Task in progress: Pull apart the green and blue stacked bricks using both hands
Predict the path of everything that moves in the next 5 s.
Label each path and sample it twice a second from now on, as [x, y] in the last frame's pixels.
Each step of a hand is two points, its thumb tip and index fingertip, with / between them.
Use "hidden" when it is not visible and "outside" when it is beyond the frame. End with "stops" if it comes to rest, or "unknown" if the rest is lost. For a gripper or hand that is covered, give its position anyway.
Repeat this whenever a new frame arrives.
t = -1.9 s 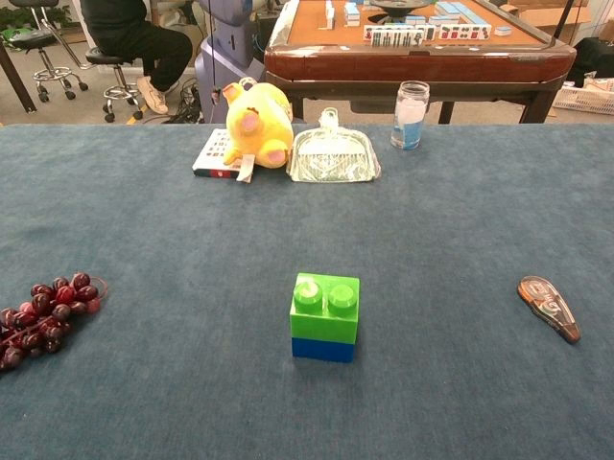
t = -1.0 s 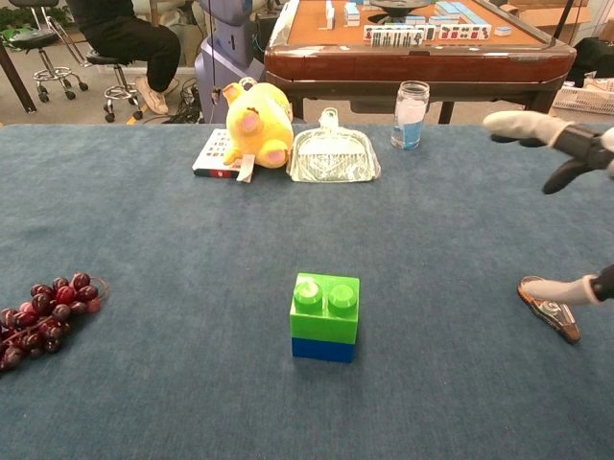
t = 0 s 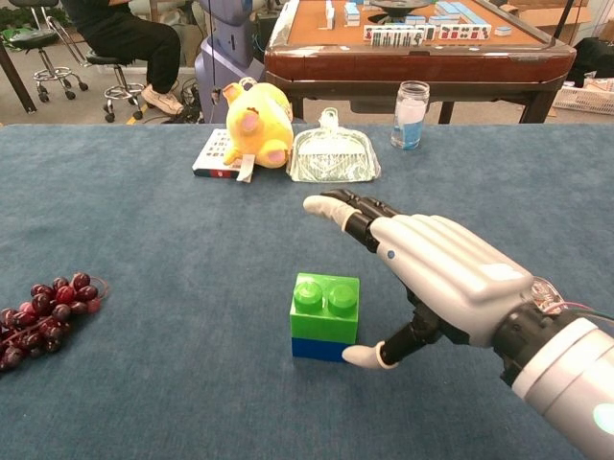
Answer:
green toy brick: [325, 308] [325, 308] [332, 298] [331, 292] [332, 293] [332, 294] [332, 290] [355, 222] [409, 130] [416, 57] [348, 65]
blue toy brick: [324, 326] [324, 326] [330, 318] [330, 312] [330, 314] [330, 314] [332, 310] [350, 245] [399, 161] [401, 93] [343, 107]
left robot hand: outside outside outside outside outside outside outside outside [3, 173]/[40, 98] [173, 117]/[208, 37] [252, 163]/[273, 75]
right robot hand: [343, 355]/[305, 204] [338, 345]/[300, 205] [359, 322]/[328, 195] [357, 300]/[323, 199] [355, 310]/[317, 228] [349, 321]/[319, 256] [343, 317]/[322, 260] [364, 250]/[347, 192] [414, 162]/[400, 100] [416, 93]/[411, 19] [343, 99]/[346, 27]

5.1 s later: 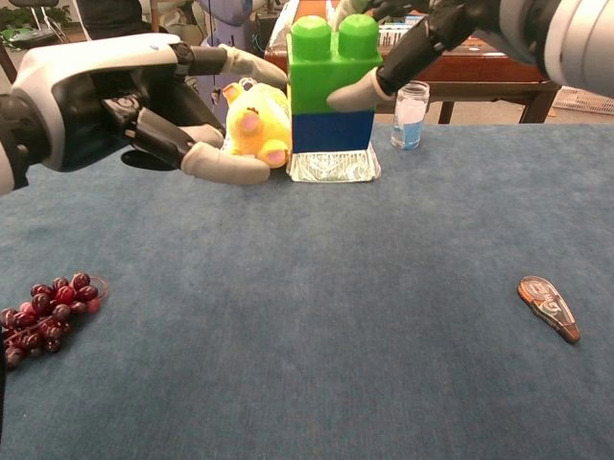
green toy brick: [334, 67] [291, 90] [260, 87] [256, 86] [259, 89] [271, 63] [350, 117] [418, 223] [445, 268] [430, 245] [430, 245]
blue toy brick: [332, 110] [311, 127] [281, 126] [272, 126] [266, 132] [261, 146] [268, 198] [329, 259] [408, 306] [412, 297] [401, 285]
left robot hand: [268, 172]/[286, 82] [262, 181]/[257, 102] [276, 170]/[257, 105] [276, 166]/[256, 108] [271, 163]/[254, 111] [264, 174]/[243, 117] [265, 229]/[249, 160] [258, 250]/[251, 165] [158, 234]/[158, 123] [44, 227]/[49, 106] outside
right robot hand: [328, 101]/[333, 29] [293, 122]/[295, 43] [261, 121]/[272, 40] [255, 119]/[266, 39] [256, 122]/[263, 50] [268, 94]/[270, 28] [347, 142]/[347, 85] [406, 203]/[402, 125] [478, 203]/[469, 77] [557, 206]/[538, 70] outside

